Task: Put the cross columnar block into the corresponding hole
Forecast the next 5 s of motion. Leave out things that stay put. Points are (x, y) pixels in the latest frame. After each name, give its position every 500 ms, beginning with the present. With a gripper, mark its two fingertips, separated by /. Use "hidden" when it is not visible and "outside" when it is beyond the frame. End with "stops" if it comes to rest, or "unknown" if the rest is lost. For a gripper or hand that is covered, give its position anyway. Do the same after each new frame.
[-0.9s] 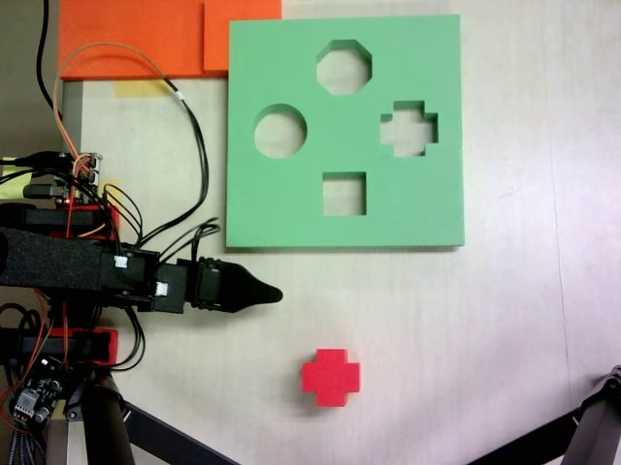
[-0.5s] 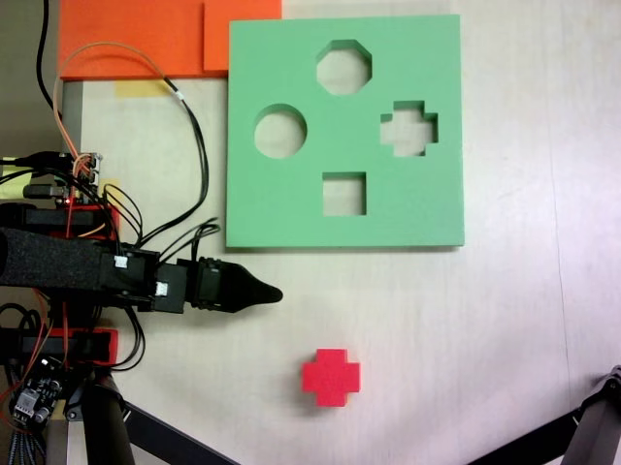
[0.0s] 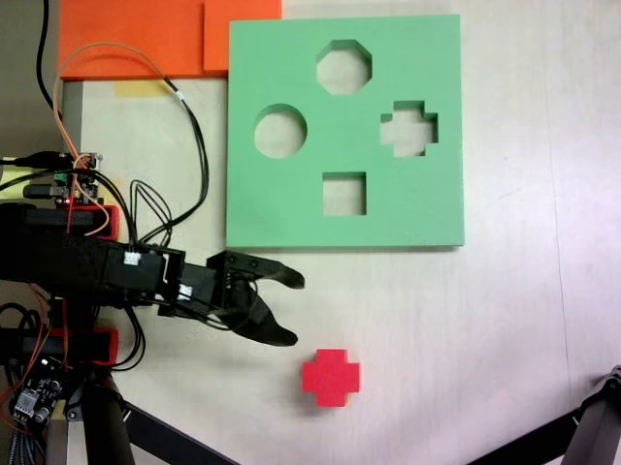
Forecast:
red cross-shaped block: (331, 377) (331, 377) (331, 377) (331, 377) (332, 367) (333, 357) (318, 354) (354, 230) (384, 130) (395, 126) (405, 123)
black robot gripper: (303, 283)/(296, 340) (282, 318)/(273, 394) (323, 331)/(311, 408) (341, 340)/(327, 410) (341, 340)/(330, 396) (340, 329)/(331, 386) (325, 326)/(315, 382) (350, 199)/(348, 260) (373, 97)/(377, 162) (387, 95)/(393, 156) (402, 93)/(409, 151)

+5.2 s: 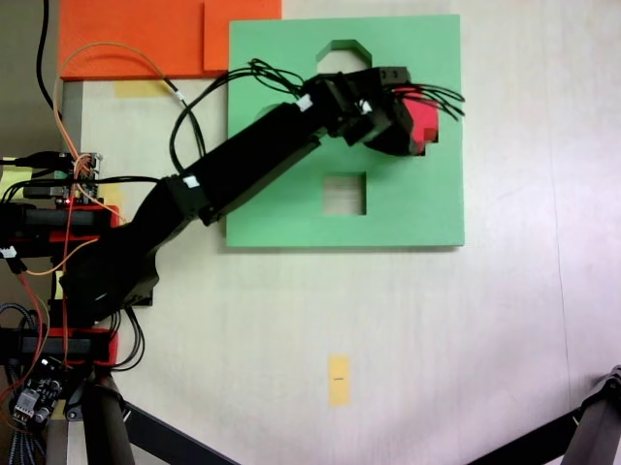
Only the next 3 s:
black robot gripper: (408, 92)/(415, 149) (396, 90)/(409, 151) (378, 101)/(400, 166) (338, 183)/(360, 226) (299, 266)/(299, 270) (282, 269)/(282, 273) (282, 269)/(282, 273)

